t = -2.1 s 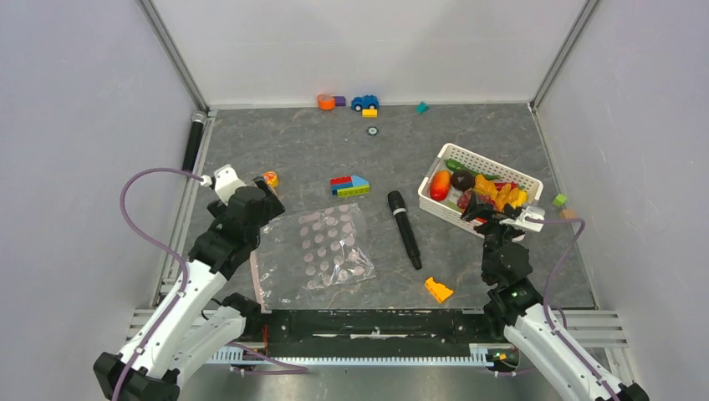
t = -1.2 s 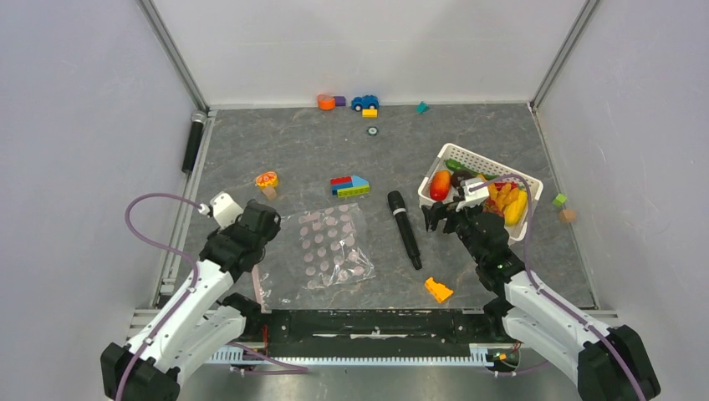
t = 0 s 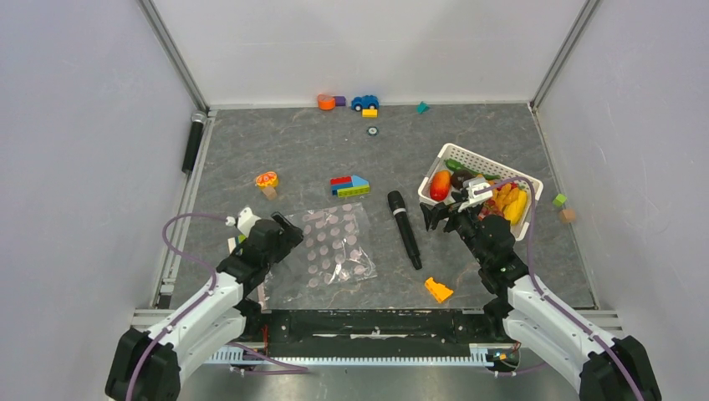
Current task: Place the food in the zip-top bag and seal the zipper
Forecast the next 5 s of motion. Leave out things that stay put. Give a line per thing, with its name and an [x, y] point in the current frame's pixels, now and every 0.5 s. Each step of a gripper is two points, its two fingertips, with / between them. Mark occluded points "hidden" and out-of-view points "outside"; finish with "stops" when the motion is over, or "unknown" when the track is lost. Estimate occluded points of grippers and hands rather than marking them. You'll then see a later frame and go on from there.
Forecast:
clear zip-top bag: [317, 251] [326, 246] [342, 241] [345, 238] [344, 236] [343, 236] [344, 236] [349, 231] [328, 210] [244, 195] [301, 225]
robot's left gripper: [279, 249]/[299, 231] [319, 238]/[337, 224] [354, 228]/[372, 216] [351, 231]/[369, 219] [310, 215]/[330, 203] [273, 266]/[294, 249] [296, 255]/[305, 245] [312, 234]/[312, 234] [291, 201]/[291, 201] [240, 175]/[240, 175] [346, 202]/[346, 202]
robot's right gripper: [421, 202]/[450, 192] [395, 224]/[416, 205] [370, 245]/[383, 219] [386, 227]/[387, 226] [390, 224]/[390, 224] [389, 223]/[389, 223] [389, 224]/[389, 224] [388, 223]/[388, 223] [381, 228]/[402, 208] [393, 219]/[419, 201] [391, 219]/[417, 204]

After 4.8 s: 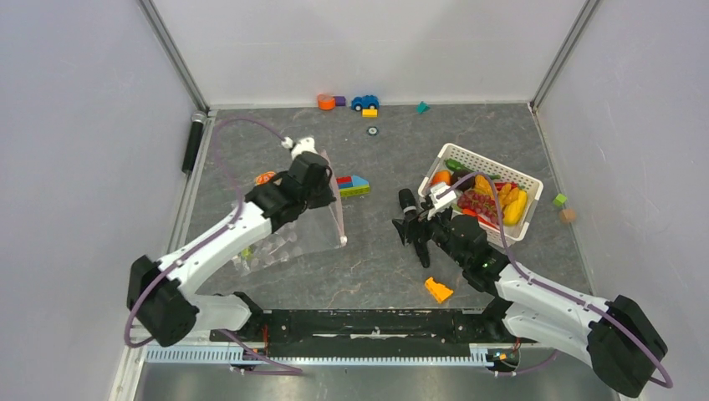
clear zip-top bag: [297, 224] [310, 227] [308, 227] [311, 222] [314, 217] [316, 217] stops
dark purple round fruit: [462, 179] [462, 179] [462, 179] [462, 179] [462, 179] [462, 179] [462, 179] hidden hidden hidden [431, 165]
black microphone: [414, 227] [410, 228] [403, 230] [398, 231] [394, 232] stops
robot's left gripper: [329, 191]/[329, 191] [359, 205]/[359, 205] [356, 212]/[356, 212] [353, 204]/[353, 204] [314, 210]/[314, 210] [318, 212]/[318, 212] [337, 203]/[337, 203] [333, 213]/[333, 213] stops
robot's right gripper: [393, 219]/[419, 203] [375, 224]/[396, 208] [357, 214]/[377, 200] [355, 210]/[379, 200] [378, 203]/[407, 197] [370, 215]/[394, 201] [388, 195]/[414, 177] [448, 168]/[480, 171] [450, 171]/[476, 175] [459, 171]/[473, 173] [458, 164]/[475, 165]

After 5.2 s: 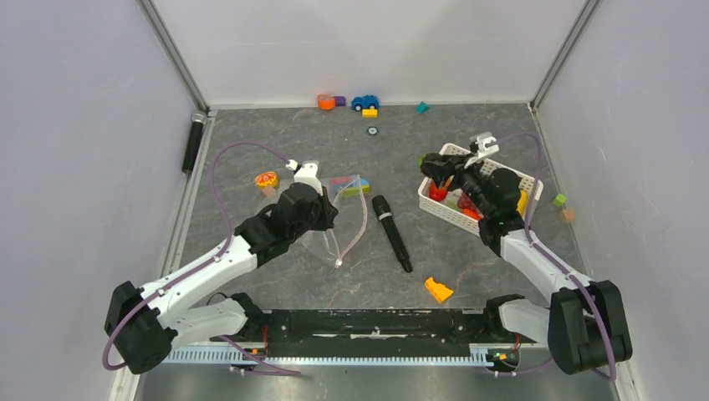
dark purple round fruit: [431, 165] [359, 207] [349, 217] [341, 225] hidden hidden hidden hidden hidden hidden hidden
red-orange mango: [440, 185] [440, 185] [440, 185] [440, 185] [440, 185] [440, 185] [440, 186] hidden [461, 163] [433, 171] [380, 187]
robot's right gripper: [427, 162]/[441, 156] [358, 215]/[362, 196] [349, 209]/[355, 192] [345, 213]/[359, 184] [385, 170]/[413, 151] [442, 175]/[471, 176] [436, 189]/[464, 188] [429, 192]/[454, 191] [441, 186]/[456, 186] [433, 172]/[448, 168] [373, 213]/[379, 196]

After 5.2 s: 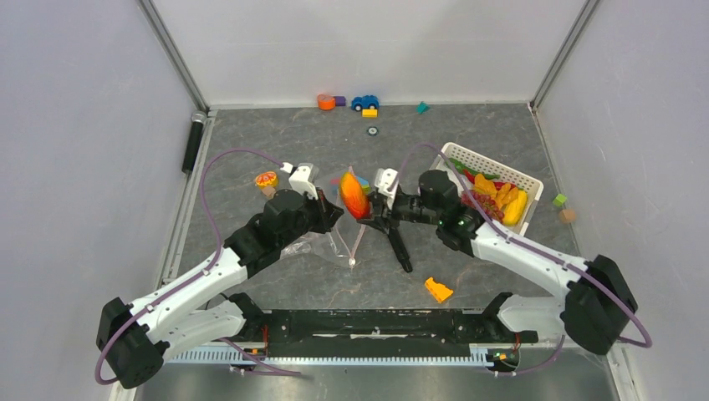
red-orange mango: [353, 195] [361, 197] [373, 218] [366, 240] [367, 240] [367, 240] [365, 240] [370, 220] [358, 210] [336, 214] [308, 240]
black microphone: [392, 233] [392, 233] [394, 232] [402, 230] [411, 228] [415, 227] [416, 227] [416, 227] [414, 228] [408, 230] [402, 231]
robot's right gripper: [358, 217]/[363, 200] [360, 213]/[370, 194] [360, 215]/[373, 191] [360, 214]/[374, 187] [374, 252]/[383, 221] [367, 259]/[374, 231] [369, 248]/[371, 239] [377, 227]/[383, 215] [369, 222]/[375, 210] [348, 221]/[354, 209] [346, 220]/[359, 194]

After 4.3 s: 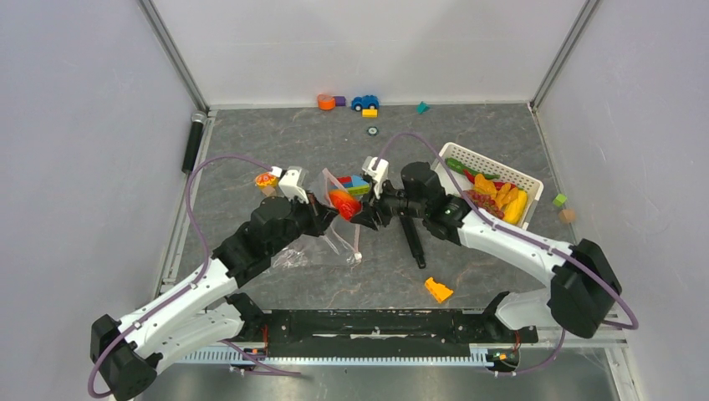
red-orange mango: [346, 205] [315, 234] [303, 240] stops
bunch of red grapes: [480, 206] [480, 206] [480, 206] [480, 206] [481, 207] [481, 207] [479, 202] [479, 203] [487, 209] [493, 212] [493, 207]
black microphone: [410, 229] [403, 230] [398, 231] stops
white plastic basket: [480, 193] [480, 193] [480, 193] [480, 193] [480, 193] [480, 193] [480, 193] [480, 193] [485, 194] [491, 197] [493, 198]
yellow corn cob: [514, 208] [514, 208] [514, 208] [514, 208] [514, 208] [514, 208] [514, 208] [514, 207] [520, 207] [527, 209] [528, 210]
robot's right gripper: [351, 218]/[356, 207] [342, 228]/[353, 202] [394, 177]/[420, 163] [455, 181]/[486, 181] [473, 189]/[500, 187] [483, 186]/[489, 185] [489, 187]/[491, 187] [479, 185]/[496, 185] [480, 190]/[509, 193] [489, 190]/[501, 193] [493, 196]/[493, 196]

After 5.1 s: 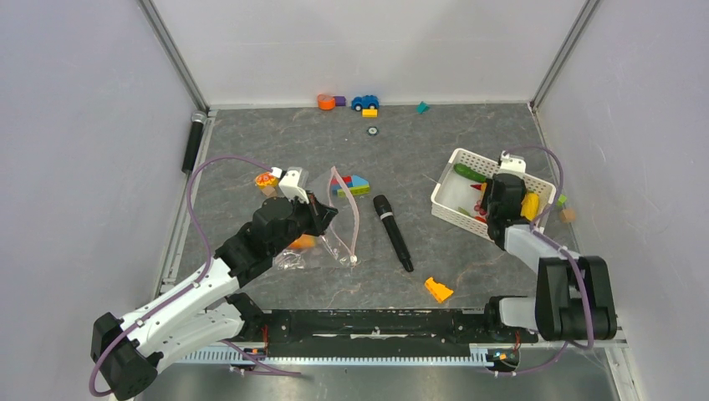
bunch of red grapes: [493, 205] [490, 199] [485, 171] [419, 172] [365, 192] [350, 204] [338, 227] [317, 247] [306, 250] stops
robot's right gripper: [493, 193]/[493, 193] [498, 179]/[498, 179] [495, 146]/[495, 146] [406, 153]/[406, 153] [342, 178]/[342, 178] [337, 179]/[337, 179] [343, 197]/[348, 188] [355, 193]/[375, 168] [466, 162]/[499, 166] [514, 197]/[543, 210] [521, 194]/[549, 207]

